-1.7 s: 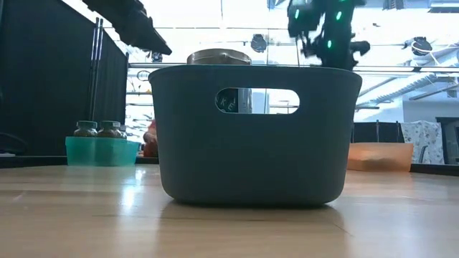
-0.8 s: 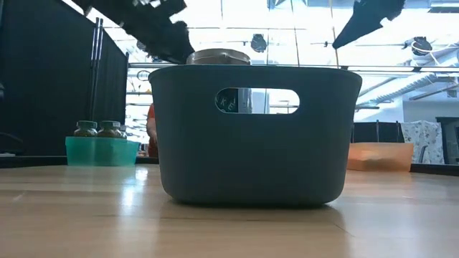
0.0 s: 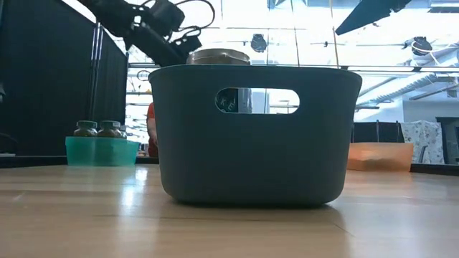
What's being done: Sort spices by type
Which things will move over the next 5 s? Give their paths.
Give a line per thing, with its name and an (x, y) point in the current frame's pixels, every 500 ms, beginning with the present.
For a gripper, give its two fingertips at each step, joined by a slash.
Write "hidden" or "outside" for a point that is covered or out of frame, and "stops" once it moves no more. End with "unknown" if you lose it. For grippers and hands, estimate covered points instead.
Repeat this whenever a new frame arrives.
robot's left gripper: (203, 89)/(212, 87) (202, 98)/(211, 99) (201, 99)/(210, 100) (201, 100)/(211, 99) (201, 101)/(211, 99) (205, 99)/(214, 96) (207, 100)/(215, 95) (205, 99)/(216, 97) (197, 104)/(209, 102) (198, 117)/(210, 118) (194, 124)/(207, 126)

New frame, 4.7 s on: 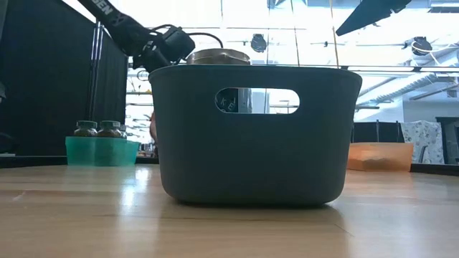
clear spice jar with pale label: hidden hidden hidden hidden hidden hidden (226, 70) (238, 24) (265, 14) (285, 18) (277, 31)
robot's left gripper: (195, 116)/(208, 118) (195, 128)/(208, 130) (193, 128)/(208, 131) (191, 132)/(206, 133) (193, 132)/(205, 133) (194, 131)/(205, 131) (209, 74)/(219, 69) outside outside outside (276, 23)/outside
robot's right gripper: (338, 33)/(339, 32) (338, 33)/(339, 32) (338, 33)/(339, 32) (338, 33)/(339, 32) (338, 33)/(339, 32) (338, 33)/(339, 32) (338, 34)/(339, 33) (338, 33)/(339, 32) (339, 30)/(344, 25) (343, 29)/(347, 26) (343, 29)/(347, 27)

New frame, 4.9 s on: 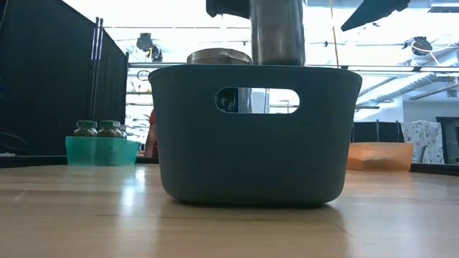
clear spice jar with pale label: (278, 27) (276, 46) (275, 57) (275, 79) (277, 91) (278, 89) (277, 91) (276, 97) (276, 102) stops
robot's left gripper: (274, 12)/outside (273, 34)/(288, 12) (273, 33)/(289, 11) (275, 63)/(291, 50) (279, 62)/(297, 48) (278, 63)/(296, 48) (275, 68)/(291, 51) (277, 67)/(294, 54) (277, 75)/(295, 63) (274, 77)/(292, 65) (275, 77)/(291, 65)

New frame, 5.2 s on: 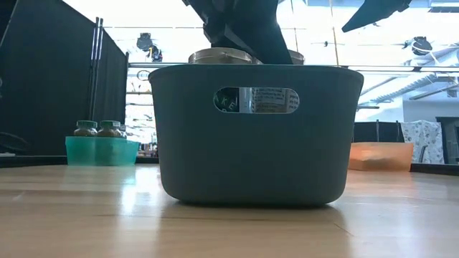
gray plastic basket: (255, 133) (255, 133) (257, 133) (258, 133) (258, 133) (258, 133) (258, 133) (257, 133) (254, 134) (245, 135) (236, 136)
clear spice jar with pale label: (275, 105) (275, 105) (273, 119) (273, 126) (274, 126) (274, 126) (274, 126) (274, 126) (272, 127) (264, 129) (258, 131)
robot's left gripper: (275, 77)/(291, 65) (274, 78)/(291, 66) (275, 78)/(291, 65) (271, 73)/(289, 60) (211, 26)/outside (183, 61)/(181, 61) (208, 105)/(208, 105) (203, 112)/(203, 112) stops

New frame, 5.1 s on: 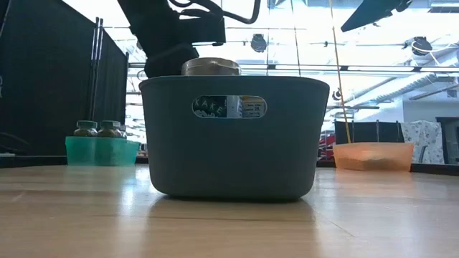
gray plastic basket: (234, 136) (234, 136) (234, 136) (234, 136) (233, 137) (233, 138) (233, 141) (234, 143) stops
clear spice jar with pale label: (257, 131) (257, 131) (257, 131) (257, 131) (257, 132) (256, 133) (255, 137) (254, 139) stops
furikake jar with dark label: (212, 125) (212, 125) (212, 125) (212, 125) (212, 126) (213, 128) (215, 131) (218, 134) (221, 135) stops
robot's left gripper: (203, 113)/(203, 113) (202, 114)/(202, 114) (158, 95)/(158, 95) (135, 127)/(134, 127) (170, 124)/(170, 124) (184, 124)/(183, 124) (192, 128)/(192, 128) (196, 131)/(196, 131) (201, 131)/(201, 132) (199, 128)/(199, 129) (183, 96)/(183, 96)
robot's right gripper: (343, 29)/(348, 28) (329, 38)/(329, 42) (334, 100)/(334, 100) (309, 152)/(309, 152) (288, 145)/(288, 145) (283, 146)/(283, 146) (277, 147)/(277, 147) (275, 148)/(275, 148) (274, 149)/(274, 149) (279, 146)/(279, 146) (286, 112)/(286, 112)

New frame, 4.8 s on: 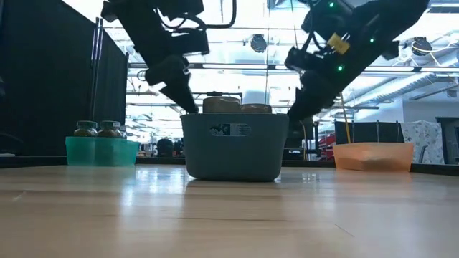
gray plastic basket: (234, 146) (234, 146) (234, 146) (234, 146) (234, 146) (239, 146) (247, 146) stops
robot's left gripper: (197, 111)/(197, 111) (199, 30)/(198, 30) outside (158, 36)/(158, 35) (153, 117)/(153, 117) (185, 127)/(185, 127) (190, 130)/(190, 129) (164, 29)/(164, 29) (132, 28)/(131, 28) (113, 33)/(113, 33) (116, 54)/(116, 54)
robot's right gripper: (281, 126)/(281, 126) (271, 50)/(271, 50) outside (290, 59)/(290, 59) (301, 100)/(301, 100) (302, 100)/(302, 100) (302, 101)/(302, 101) (285, 40)/(285, 40) (321, 5)/(321, 5) (364, 2)/(364, 2) (368, 14)/(368, 14)

